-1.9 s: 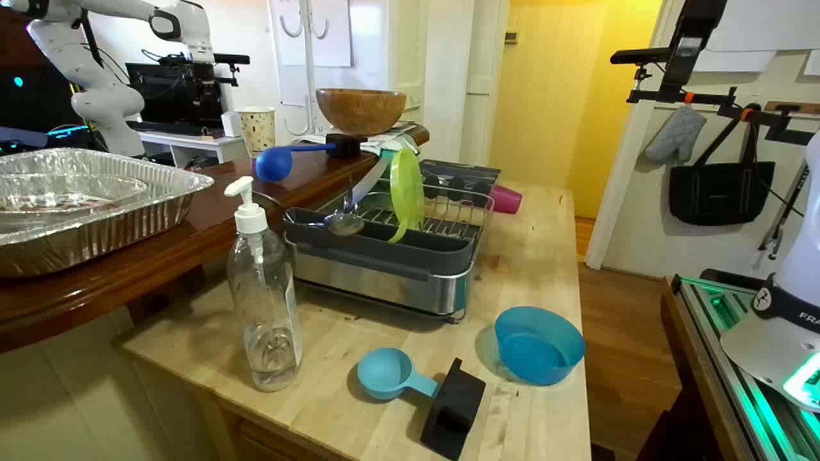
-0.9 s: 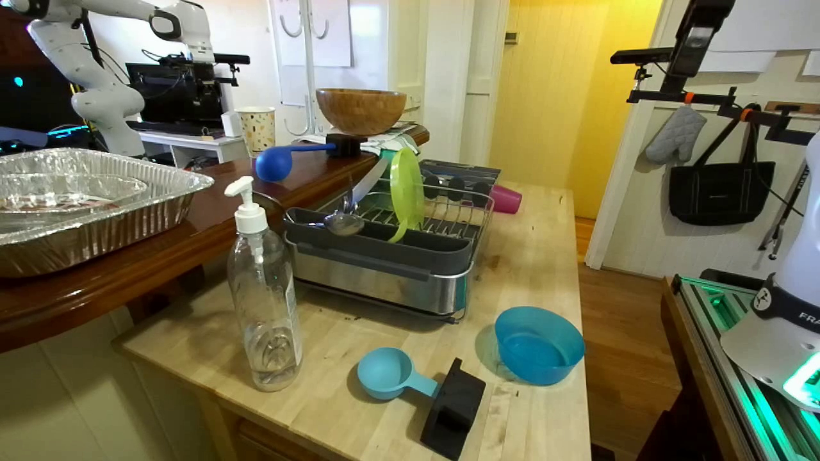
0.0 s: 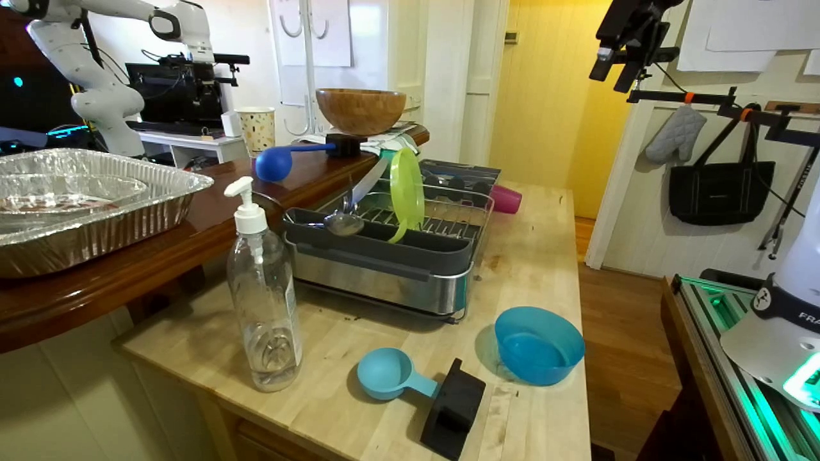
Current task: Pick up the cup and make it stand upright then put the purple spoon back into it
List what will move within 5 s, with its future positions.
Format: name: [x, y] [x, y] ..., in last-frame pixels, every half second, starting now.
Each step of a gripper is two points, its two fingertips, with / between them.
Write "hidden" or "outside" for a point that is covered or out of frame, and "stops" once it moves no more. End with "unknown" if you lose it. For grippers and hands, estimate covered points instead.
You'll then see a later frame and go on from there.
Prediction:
gripper: [618, 93]/[596, 83] [612, 97]/[589, 88] [602, 98]/[575, 91] [562, 114]/[533, 109] [551, 129]/[523, 128] [550, 135]/[523, 137] [550, 135]/[523, 138] [541, 147]/[515, 153] [531, 161]/[506, 169] [529, 167]/[503, 178] [523, 170]/[497, 180]

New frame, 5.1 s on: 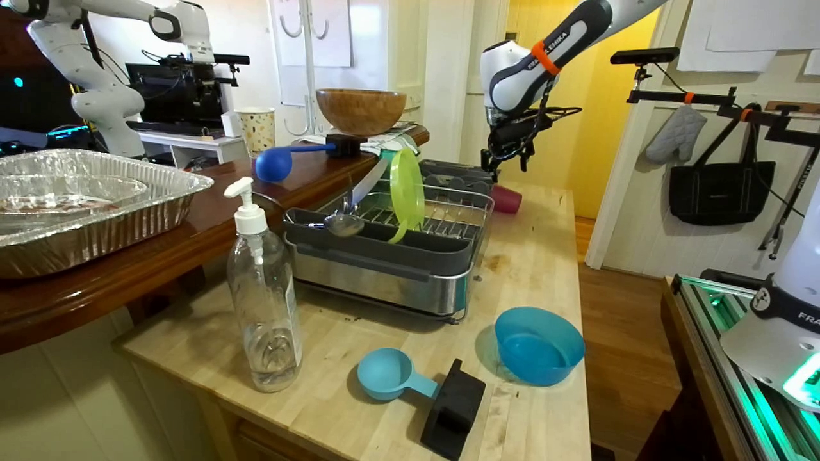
pink plastic cup: [504, 200] [504, 200] [504, 200] [504, 200] [506, 201] [493, 200] [481, 199] [485, 199] [497, 200] stops
gripper: [523, 170]/[497, 181] [520, 175]/[493, 184] [517, 178]/[490, 187] [514, 184]/[491, 192] [506, 189]/[498, 192] [498, 189]/[496, 189] [487, 187]/[485, 188] [490, 186]/[488, 187] [500, 186]/[498, 187] stops

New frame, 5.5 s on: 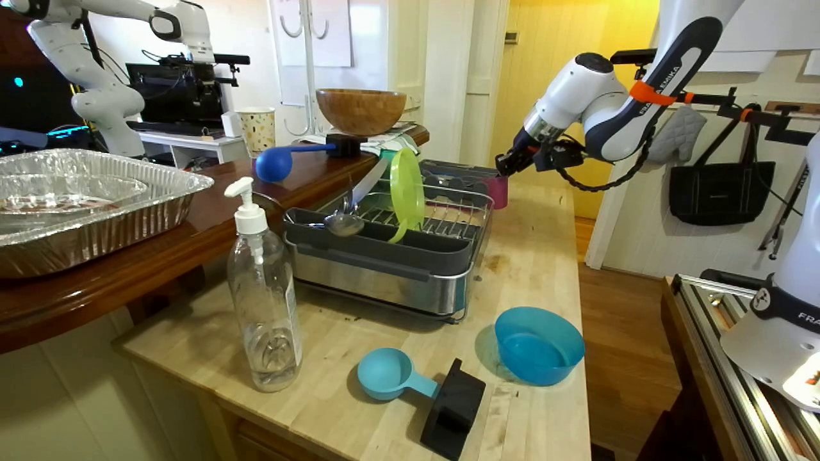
pink plastic cup: [496, 193] [492, 198] [488, 204] stops
gripper: [500, 180]/[498, 181] [492, 175]/[490, 176] [491, 192]/[489, 192] [493, 196]/[491, 197] [501, 201]/[491, 204] [505, 197]/[481, 200] [503, 189]/[479, 188] [504, 172]/[480, 169] [499, 162]/[474, 157] [483, 162]/[458, 159] [482, 163]/[457, 160]

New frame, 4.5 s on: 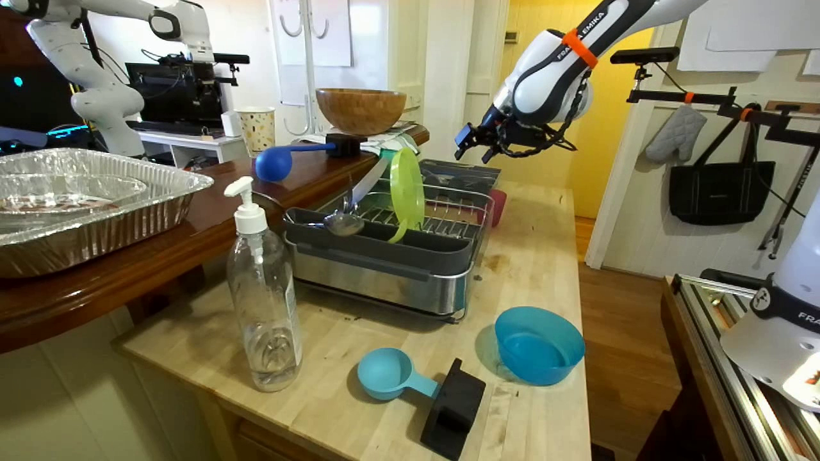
gripper: [482, 162]/[457, 159] [482, 163]/[457, 160] [479, 163]/[455, 163] [468, 172]/[446, 176] [460, 182]/[442, 189] [458, 190]/[442, 199] [460, 195]/[444, 204] [456, 200]/[446, 206] [455, 203]/[446, 208] [451, 205]/[448, 206] [448, 197]/[445, 198]

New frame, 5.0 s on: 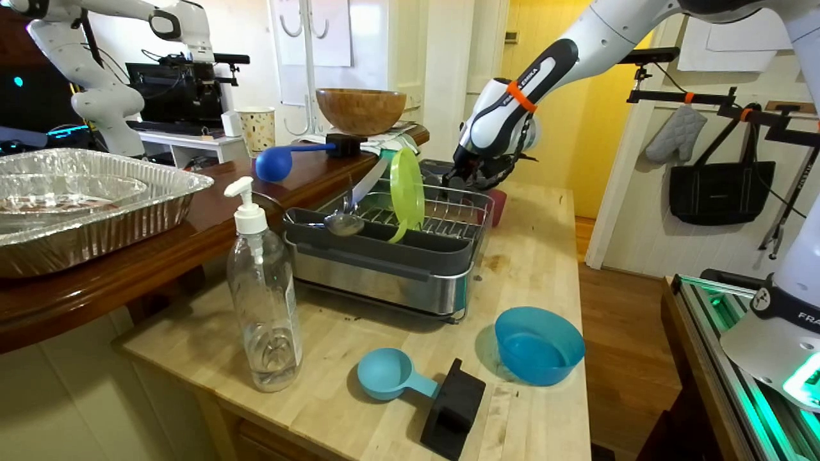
purple spoon: hidden hidden [445, 164] [456, 161] [466, 161] [476, 161] [489, 160] [496, 162] [504, 168] stops
gripper: [448, 197]/[445, 198] [443, 178]/[441, 179] [442, 164]/[441, 166] [454, 160]/[453, 162] [462, 162]/[463, 164] [471, 161]/[474, 164] [488, 159]/[492, 162] [496, 159]/[501, 161] [504, 164]/[509, 166] stops

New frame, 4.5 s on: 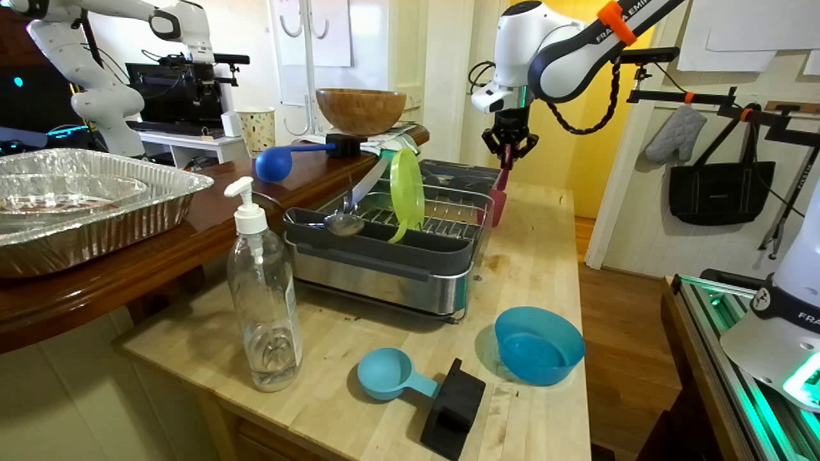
purple spoon: [505, 173] [503, 175] [500, 176] [498, 178] [495, 184] [493, 189] stops
gripper: [504, 167]/[510, 167] [503, 168]/[509, 168] [500, 170]/[506, 170] [495, 173]/[501, 174] [490, 178]/[496, 179] [490, 181]/[495, 182] [490, 183]/[496, 184] [487, 183]/[498, 185] [478, 178]/[507, 185] [474, 175]/[506, 184] [473, 172]/[504, 185]

